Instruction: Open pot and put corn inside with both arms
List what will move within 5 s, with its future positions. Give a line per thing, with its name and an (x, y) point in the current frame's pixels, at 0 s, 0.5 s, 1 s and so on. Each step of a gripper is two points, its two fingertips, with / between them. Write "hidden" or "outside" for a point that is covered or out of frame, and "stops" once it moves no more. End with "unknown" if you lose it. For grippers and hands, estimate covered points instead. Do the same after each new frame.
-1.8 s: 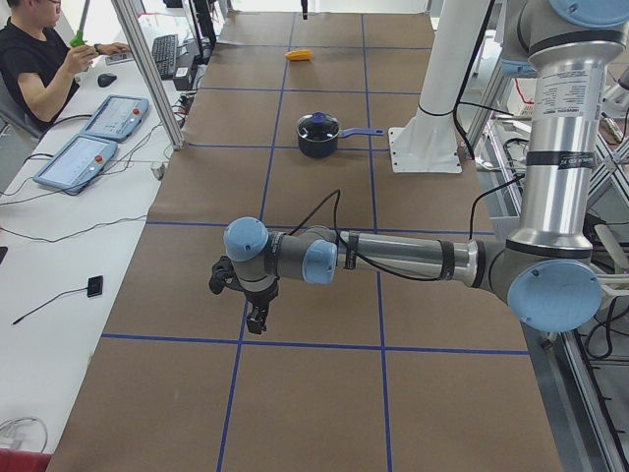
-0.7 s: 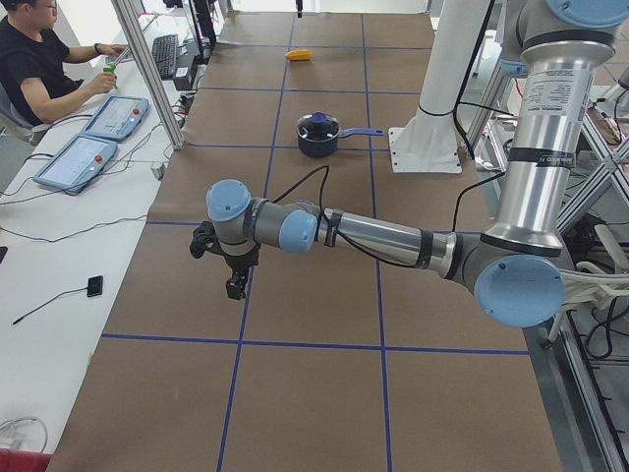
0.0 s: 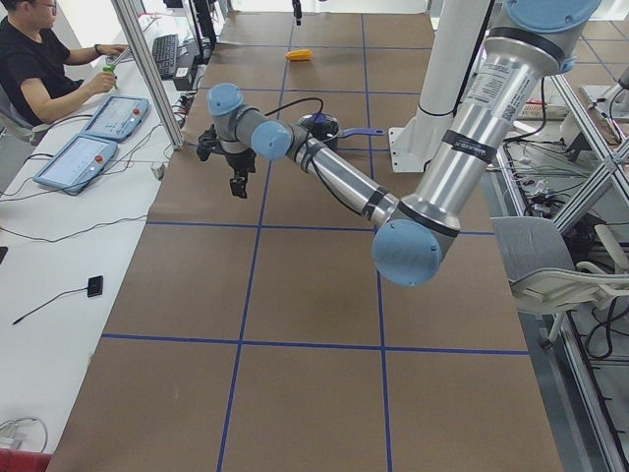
yellow corn cob: (299, 55) (299, 55) hidden hidden hidden hidden hidden (285, 55) stops
robot's left gripper: (244, 199)/(252, 176) (266, 155)/(271, 136) (286, 128)/(288, 110) (298, 116)/(299, 100) (301, 115)/(303, 99) (302, 115)/(303, 99) (303, 115)/(304, 99) (313, 118)/(315, 102) (312, 122)/(314, 106) (316, 124)/(318, 109) (315, 127)/(318, 112)
robot's right gripper: (300, 25)/(297, 17) (302, 34)/(299, 26) (295, 46)/(292, 38) (296, 53)/(293, 44) (302, 59)/(298, 49) (304, 58)/(302, 53) (301, 58)/(299, 54) (290, 58)/(288, 54) stops

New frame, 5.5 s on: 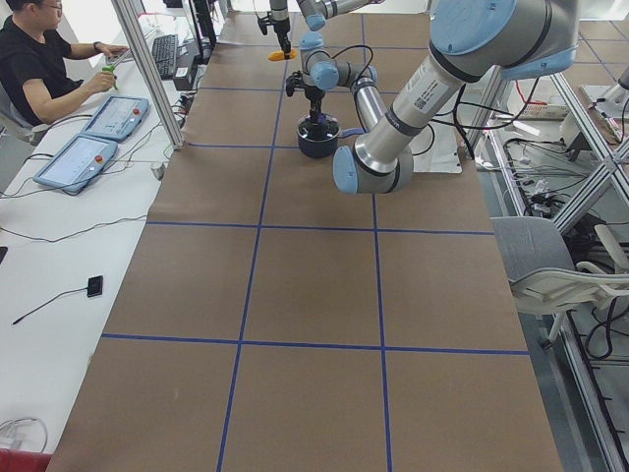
glass lid with blue knob: (318, 126) (318, 126) (317, 124) (313, 124) (298, 134) (283, 145) (281, 148) (280, 158) (278, 189) (278, 219) (275, 232)
yellow corn cob: (282, 55) (282, 56) (283, 58) (286, 63) (300, 84) (314, 105) (318, 124) (320, 139) hidden (323, 140) (323, 140)
robot's left gripper: (316, 129)/(319, 115) (317, 128)/(319, 116) (318, 125)/(319, 115) (312, 122)/(314, 112) (296, 131)/(299, 120) (280, 145)/(285, 134) (278, 148)/(283, 136) (277, 154)/(283, 142) (274, 190)/(282, 177) (273, 220)/(282, 206) (267, 234)/(277, 220)
robot's right gripper: (288, 59)/(286, 55) (289, 60)/(286, 55) (289, 61)/(286, 56) (291, 65)/(288, 61) (305, 87)/(302, 84) (324, 108)/(320, 105) (331, 117)/(326, 114) (332, 115)/(321, 110) (324, 109)/(313, 103) stops

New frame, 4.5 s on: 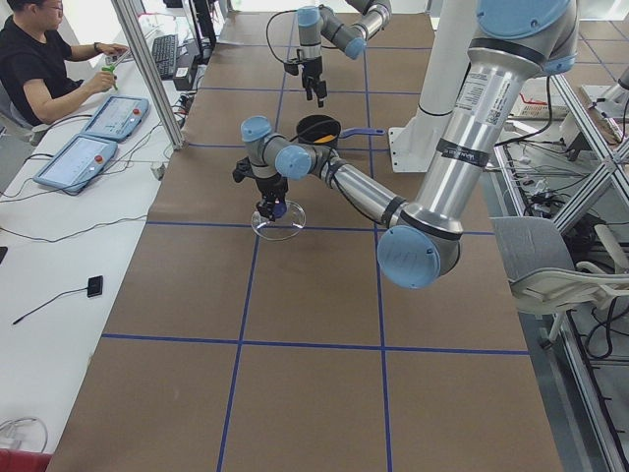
glass lid with blue knob: (278, 219) (275, 232) (272, 241) (273, 245) stops
robot's left gripper: (273, 219)/(282, 206) (267, 234)/(277, 220) (268, 244)/(277, 229) (269, 248)/(278, 233) (267, 249)/(280, 229) (245, 255)/(257, 232) (235, 312)/(247, 284) (267, 351)/(276, 319) (273, 355)/(281, 322) (271, 351)/(279, 319) (268, 343)/(276, 311)
robot's right gripper: (321, 108)/(311, 101) (320, 107)/(310, 100) (320, 107)/(310, 100) (319, 106)/(309, 100) (315, 104)/(306, 97) (303, 93)/(295, 86) (297, 88)/(290, 80) (294, 87)/(288, 78) (285, 73)/(281, 63) (281, 26)/(277, 15) (308, 16)/(305, 8)

